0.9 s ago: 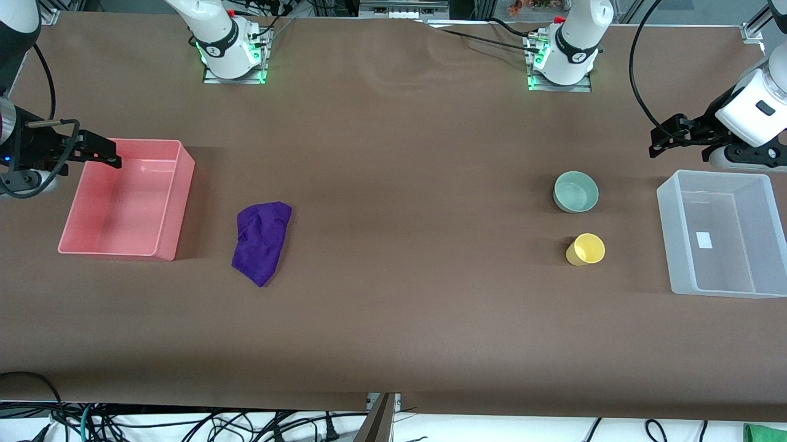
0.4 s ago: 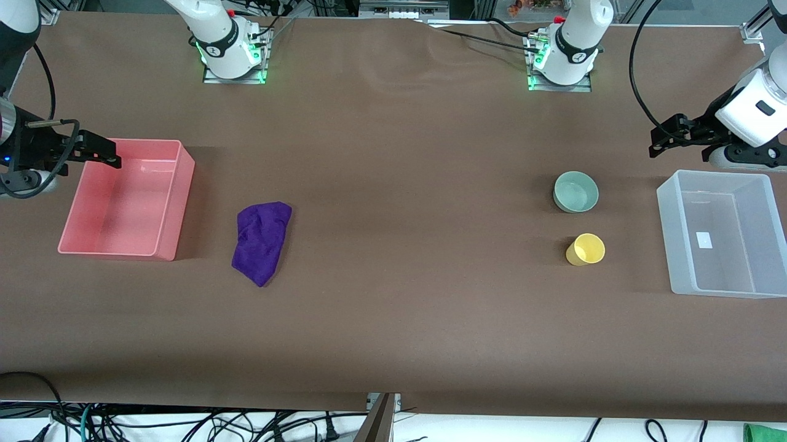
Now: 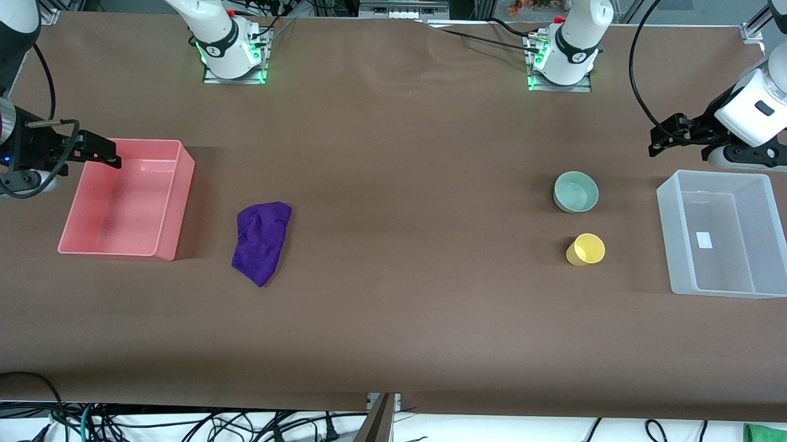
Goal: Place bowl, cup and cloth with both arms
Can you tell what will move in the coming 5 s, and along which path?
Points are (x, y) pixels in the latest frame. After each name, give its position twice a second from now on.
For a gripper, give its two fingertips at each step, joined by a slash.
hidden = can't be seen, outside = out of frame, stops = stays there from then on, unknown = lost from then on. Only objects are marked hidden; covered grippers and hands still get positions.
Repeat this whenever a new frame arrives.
green bowl: (575, 192) (575, 192) (575, 192) (575, 192) (575, 192) (576, 193) (607, 196) (696, 198) (730, 224) (711, 233) (713, 236)
purple cloth: (261, 242) (261, 242) (261, 242) (261, 242) (261, 242) (261, 242) (261, 242) (262, 243) (238, 237) (115, 201) (97, 181)
robot's left gripper: (652, 152)/(700, 155) (649, 149)/(697, 152) (622, 163)/(662, 165) (596, 190)/(629, 196) (585, 193)/(609, 201) (586, 199)/(590, 201) (606, 202)/(607, 202) (714, 209)/(715, 210) (747, 236)/(748, 237) (733, 241)/(747, 250) (721, 242)/(760, 261)
robot's right gripper: (69, 171)/(118, 164) (69, 171)/(117, 164) (71, 173)/(119, 165) (115, 202)/(158, 195) (204, 217)/(240, 217) (240, 226)/(272, 226) (253, 227)/(277, 227) (263, 229)/(266, 229) (228, 225)/(230, 225) (103, 189)/(106, 188) (79, 167)/(82, 167)

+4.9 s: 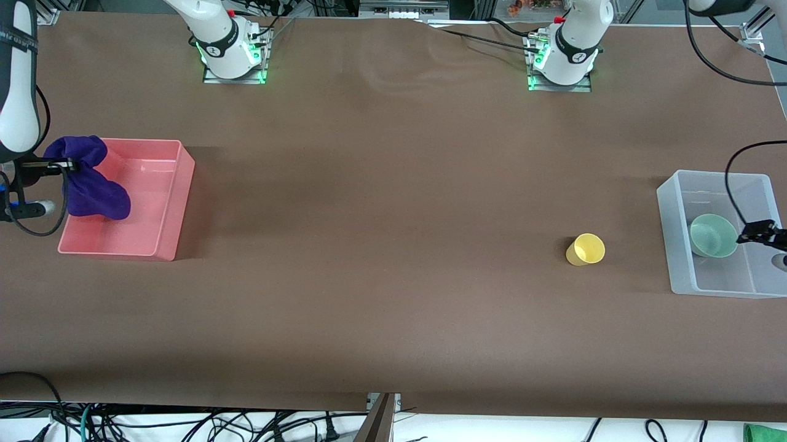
yellow cup: (585, 249) (586, 249) (587, 246) (589, 242) (591, 237) (593, 234) (592, 235) (610, 234) (696, 221) (731, 218) (718, 224)
purple cloth: (90, 179) (117, 185) (131, 189) (144, 193) stops
robot's left gripper: (739, 240)/(774, 259) (631, 257)/(665, 267) (581, 260)/(611, 266) (582, 253)/(612, 260) (593, 248)/(622, 256) (596, 240)/(622, 249) (590, 236)/(607, 243) (620, 238)/(620, 238) (712, 221)/(714, 221) (763, 217)/(764, 218) (744, 227)/(756, 232)
robot's right gripper: (74, 168)/(77, 167) (105, 173)/(108, 173) (91, 178)/(113, 176) (69, 187)/(113, 177) (48, 186)/(100, 173) (36, 176)/(89, 171) (41, 177)/(93, 173) (45, 178)/(97, 173) stops

